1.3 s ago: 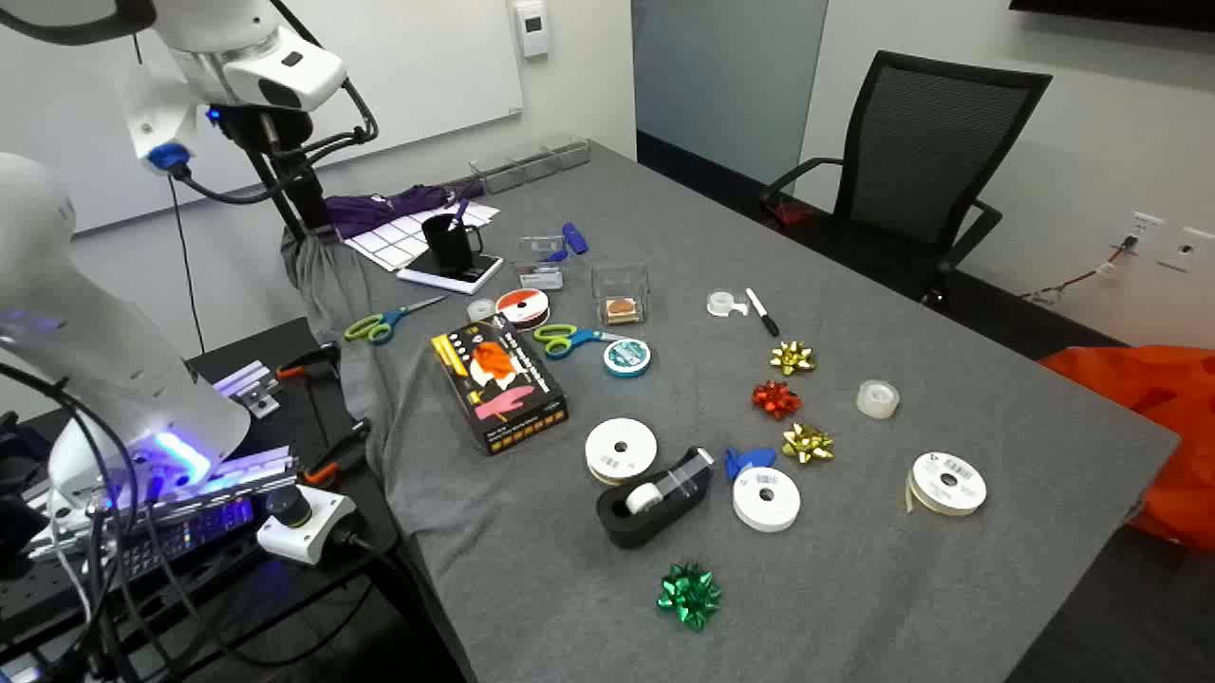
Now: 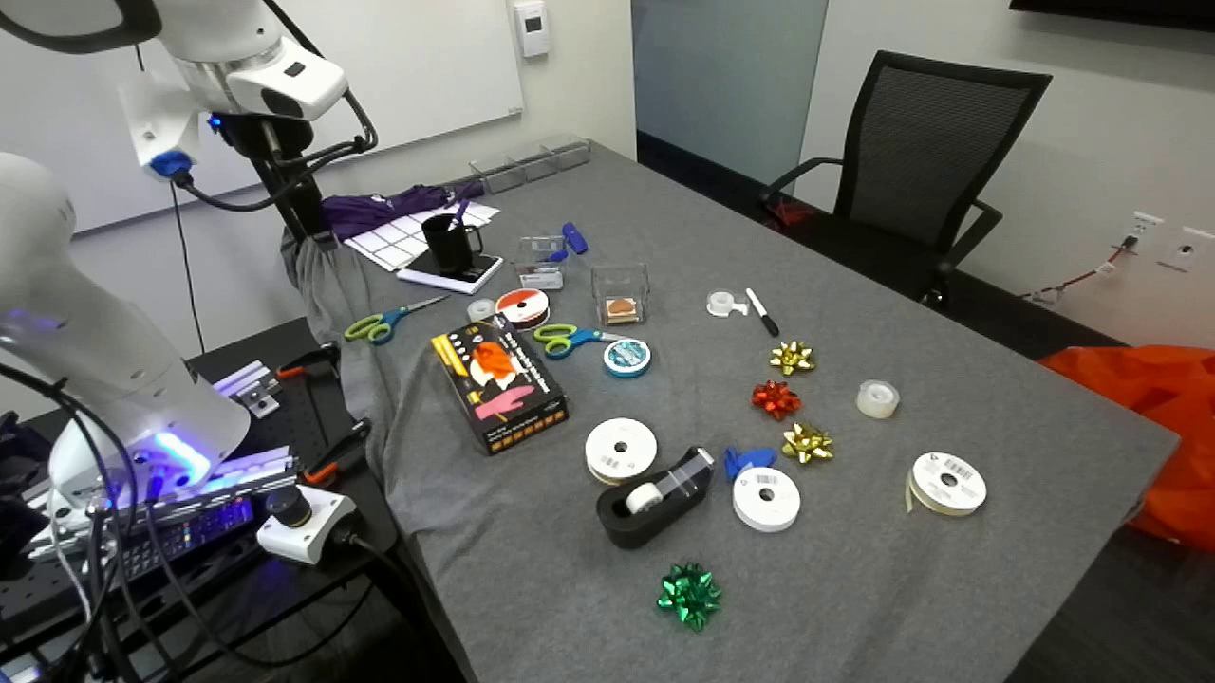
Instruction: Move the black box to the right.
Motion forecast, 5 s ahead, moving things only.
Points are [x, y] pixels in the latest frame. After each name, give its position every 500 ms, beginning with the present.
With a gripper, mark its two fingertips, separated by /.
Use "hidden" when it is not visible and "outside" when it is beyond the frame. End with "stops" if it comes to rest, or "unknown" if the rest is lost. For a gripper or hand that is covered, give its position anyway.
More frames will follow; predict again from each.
gripper: [331, 245]/[309, 204] [331, 245]/[309, 204] [331, 245]/[309, 204] [331, 245]/[309, 204] [331, 245]/[309, 204] [331, 244]/[310, 202] [370, 206]/[364, 156] [413, 216]/[429, 167] [413, 244]/[447, 202] [411, 248]/[450, 209] [401, 273]/[451, 249]

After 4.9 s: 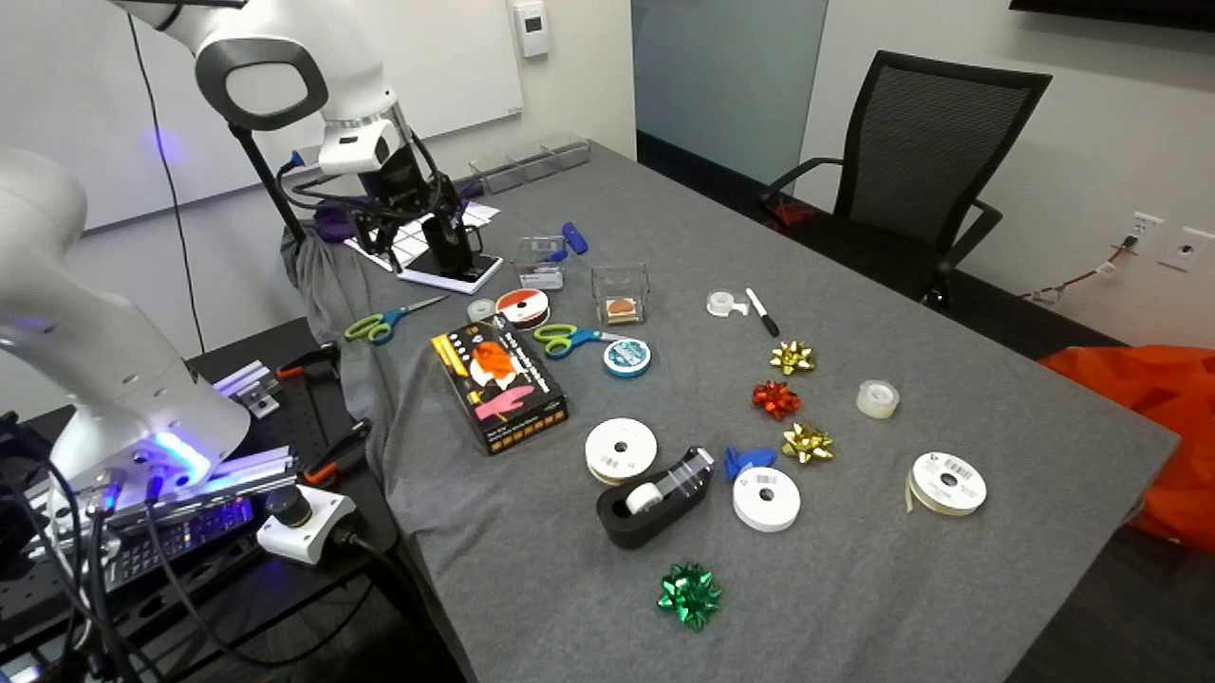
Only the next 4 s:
black box of gloves: [499, 383] [499, 383] [499, 383] [499, 383] [502, 391] [512, 416] [525, 445] [532, 465] [532, 465]
gripper: [403, 268]/[451, 241] [410, 291]/[460, 271] [432, 319]/[479, 299] [443, 325]/[488, 306] [448, 333]/[493, 315] [463, 357]/[511, 338] [469, 386]/[519, 364] [468, 391]/[519, 368] [435, 350]/[485, 325]

